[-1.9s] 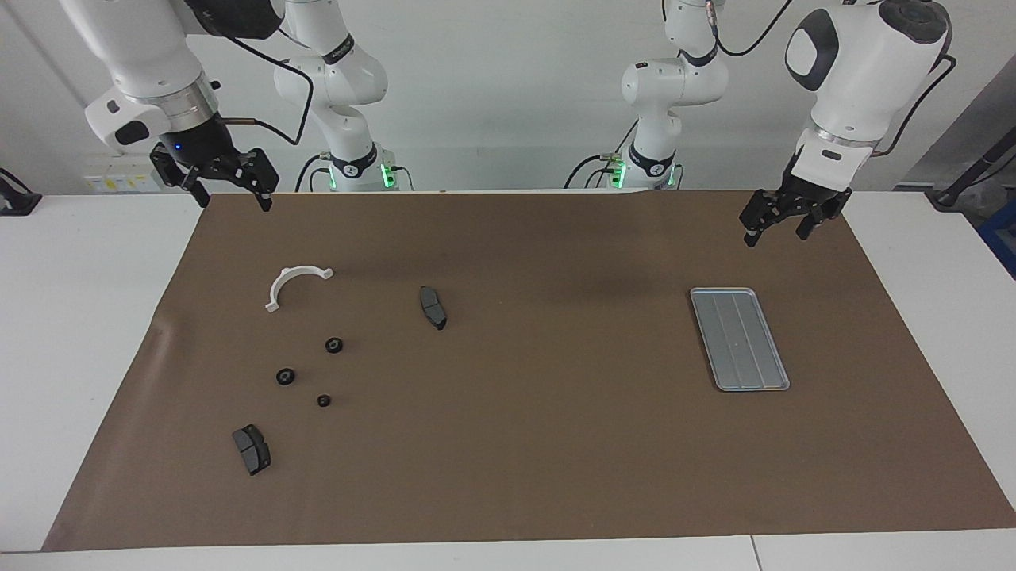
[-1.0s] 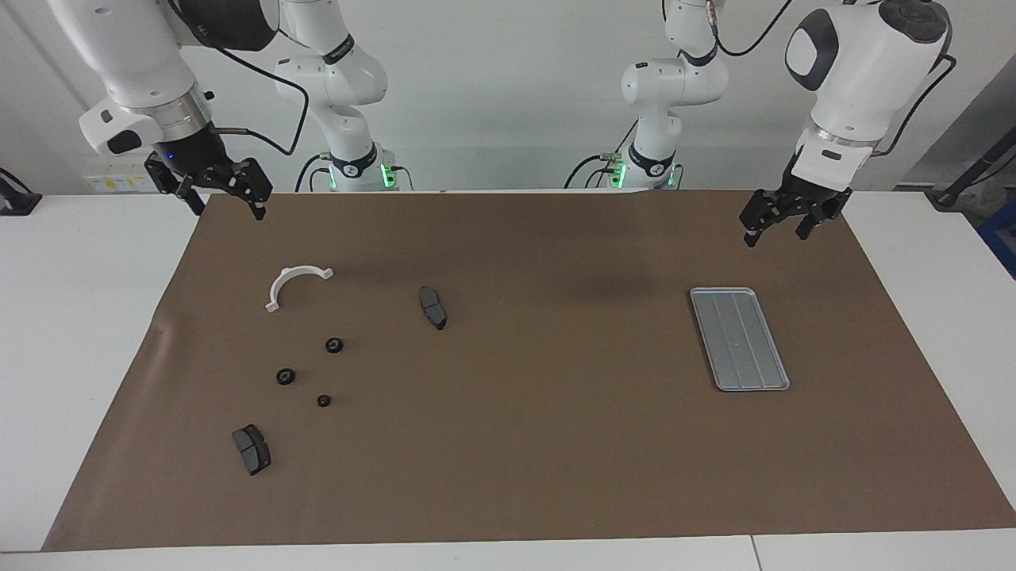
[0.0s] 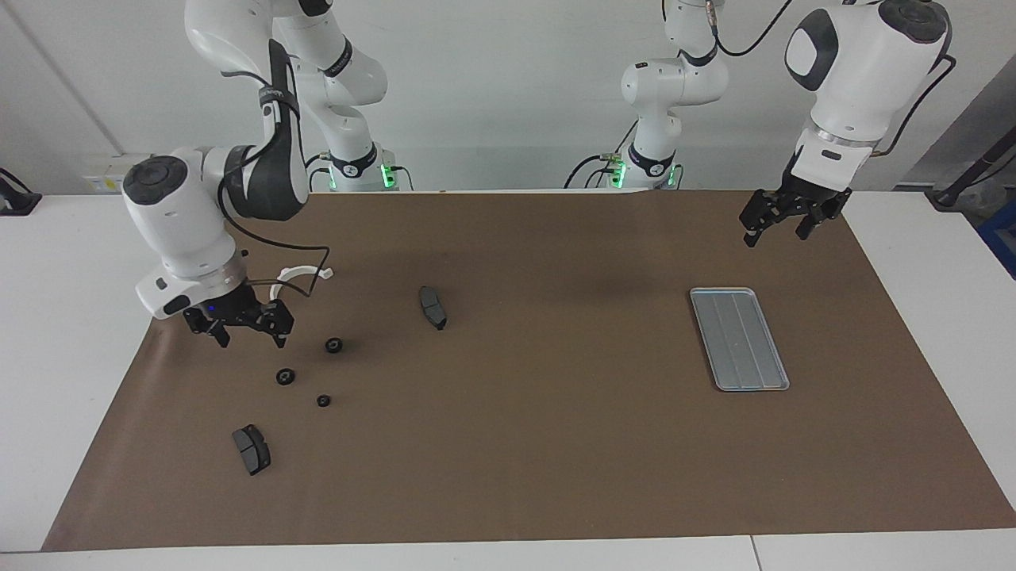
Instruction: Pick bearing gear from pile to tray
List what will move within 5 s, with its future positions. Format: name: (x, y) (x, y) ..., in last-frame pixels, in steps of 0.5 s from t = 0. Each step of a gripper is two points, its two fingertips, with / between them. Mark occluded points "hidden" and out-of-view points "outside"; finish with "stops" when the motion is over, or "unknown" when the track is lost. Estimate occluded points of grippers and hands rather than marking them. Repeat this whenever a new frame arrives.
small black bearing gear: (324, 400) (324, 400) (324, 400) (324, 400) (324, 400) (322, 400) (329, 396) (362, 378) (466, 360) (534, 354) (537, 361)
robot's right gripper: (227, 344)/(280, 344) (271, 390)/(320, 388) (293, 401)/(340, 398) (307, 403)/(334, 401) (308, 402)/(332, 400) (311, 403)/(327, 401) (313, 402)/(325, 402) (349, 378)/(361, 379) (462, 358)/(473, 359) (534, 354)/(545, 355) (527, 355)/(546, 359)

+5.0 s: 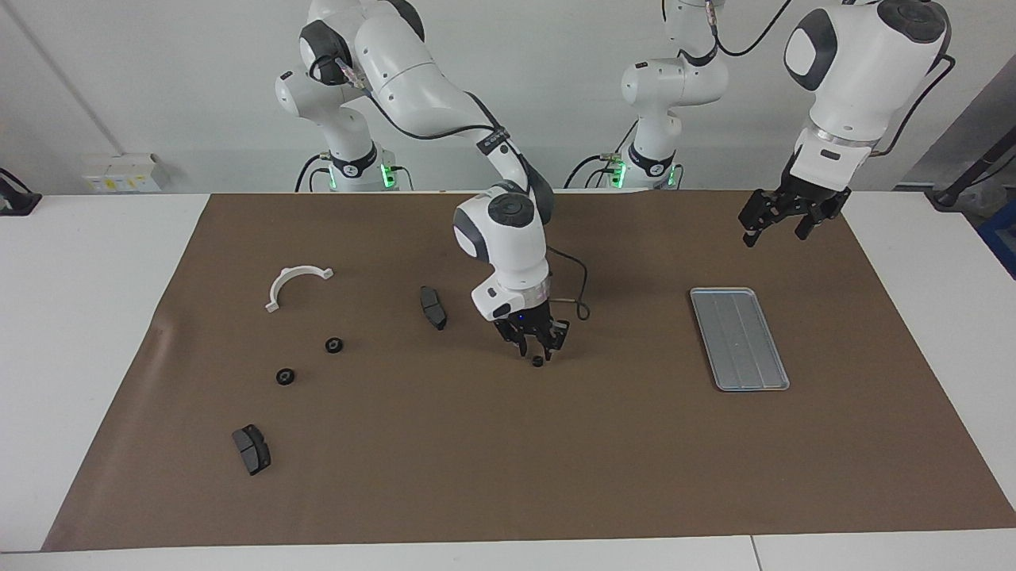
robot's left gripper: (754, 241)/(803, 234) (755, 241)/(803, 234) (735, 240)/(784, 235) (668, 267)/(716, 262) (611, 309)/(659, 304) (558, 352)/(605, 344) (531, 367)/(576, 360) (513, 363)/(556, 358) (517, 371)/(560, 366) (519, 371)/(558, 368) (525, 368)/(555, 367)
robot's right gripper: (526, 355)/(547, 359) (488, 356)/(532, 364) (337, 356)/(390, 360) (262, 366)/(314, 362) (258, 372)/(305, 364) (256, 379)/(301, 371) (266, 380)/(298, 374) (269, 380)/(294, 376) stops

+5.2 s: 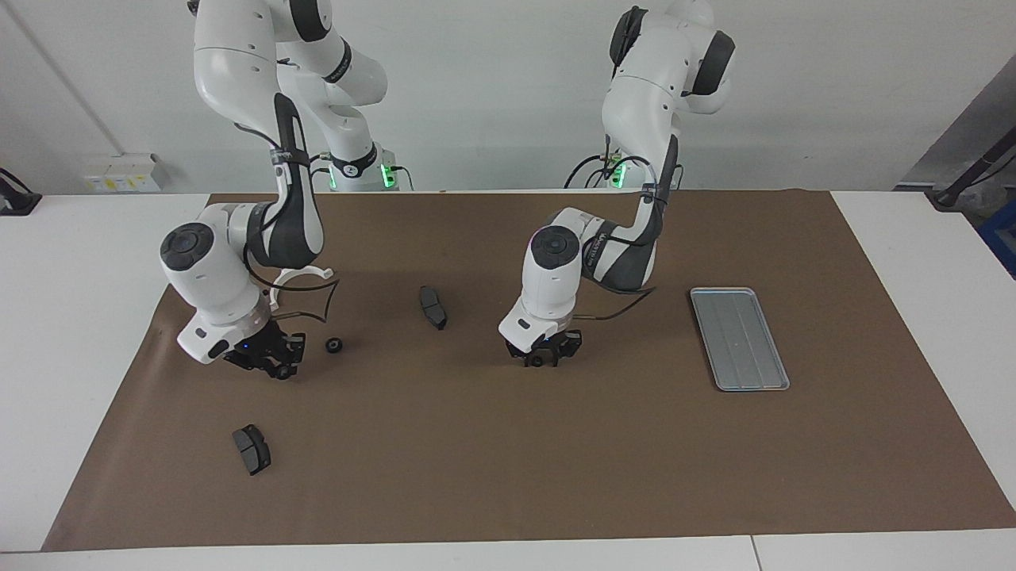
small black bearing gear: (537, 362) (537, 362) (539, 362) (581, 371) (662, 361) (745, 347) stops
black bearing gear: (281, 371) (284, 362) (297, 357) (361, 350) (443, 351) (526, 355) (536, 360) stops
robot's left gripper: (528, 364)/(554, 363) (531, 363)/(548, 362) (535, 363)/(546, 363) (574, 373)/(585, 372) (684, 351)/(697, 350) (751, 346)/(763, 346) (743, 343)/(754, 342) (731, 343)/(757, 343) (674, 350)/(714, 348) (587, 356)/(622, 352) (545, 363)/(575, 360)
robot's right gripper: (273, 373)/(291, 370) (276, 364)/(294, 361) (287, 359)/(305, 357) (351, 349)/(369, 350) (450, 349)/(466, 352) (526, 355)/(541, 358) (528, 357)/(547, 360) (493, 359)/(536, 367) (383, 355)/(432, 362) (306, 352)/(356, 345) (306, 352)/(350, 342)

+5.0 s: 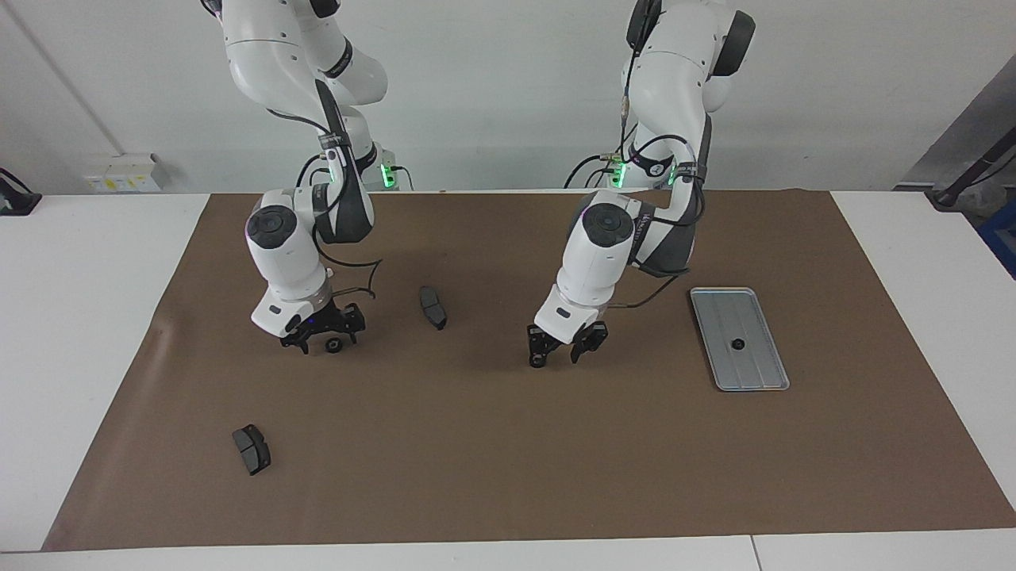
black bearing gear: (537, 360) (537, 360) (537, 360) (537, 360) (537, 360) (548, 363) (601, 370) (685, 359) (740, 329) (730, 312) (727, 312)
black bearing gear: (333, 344) (333, 344) (333, 344) (333, 344) (333, 344) (338, 343) (370, 336) (446, 332) (534, 339) (548, 352) (546, 355)
robot's left gripper: (543, 363)/(574, 360) (521, 358)/(555, 357) (519, 361)/(551, 360) (522, 362)/(551, 361) (526, 363)/(548, 362) (530, 364)/(546, 363) (593, 377)/(610, 373) (697, 362)/(714, 361) (741, 328)/(758, 329) (725, 312)/(741, 314) (719, 311)/(752, 315)
robot's right gripper: (307, 351)/(351, 342) (312, 348)/(352, 339) (319, 347)/(349, 341) (325, 347)/(343, 343) (327, 347)/(344, 344) (325, 347)/(341, 344) (354, 335)/(370, 337) (445, 326)/(461, 329) (530, 343)/(545, 347) (540, 349)/(561, 354) (483, 353)/(527, 363)

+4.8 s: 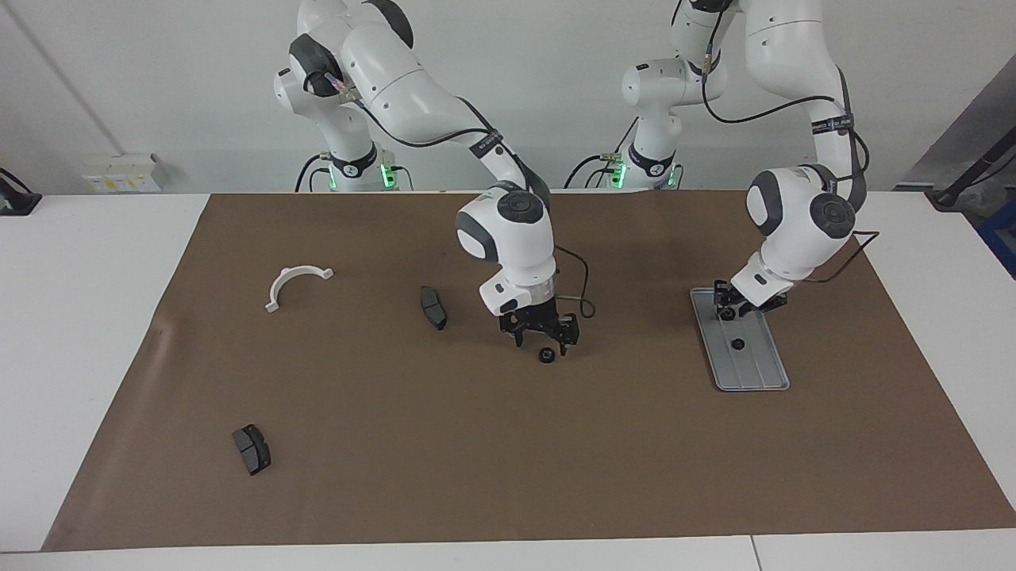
robot's left gripper: (723, 311)/(742, 314) (700, 318)/(732, 320) (624, 321)/(656, 320) (570, 346)/(601, 344) (549, 359)/(579, 357) (538, 358)/(569, 357) stops
robot's right gripper: (524, 347)/(562, 354) (407, 352)/(456, 364) (340, 344)/(391, 359) (248, 306)/(303, 318) (165, 233)/(224, 242) (172, 209)/(232, 215) (189, 203)/(248, 208) (192, 203)/(251, 208) stops

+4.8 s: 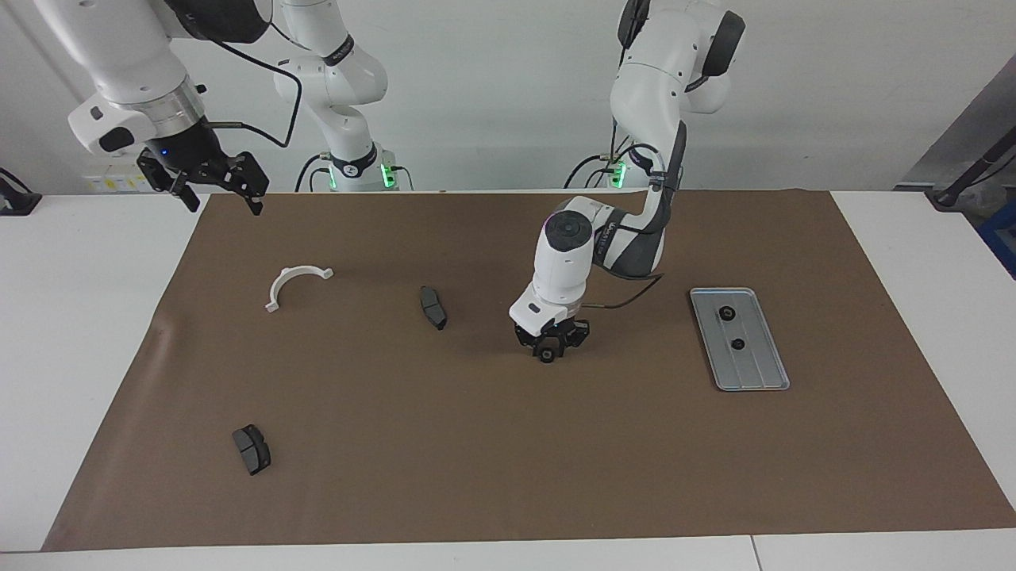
black bearing gear: (546, 355) (546, 355) (546, 355) (544, 354) (541, 354) (542, 354) (562, 362) (632, 372) (705, 364) (730, 353) (732, 360)
robot's left gripper: (536, 354)/(560, 354) (536, 357)/(561, 358) (532, 355)/(559, 358) (530, 351)/(556, 355) (532, 350)/(552, 352) (536, 350)/(550, 352) (543, 354)/(558, 355) (624, 374)/(639, 373) (712, 355)/(728, 356) (730, 345)/(745, 347) (726, 346)/(762, 349)

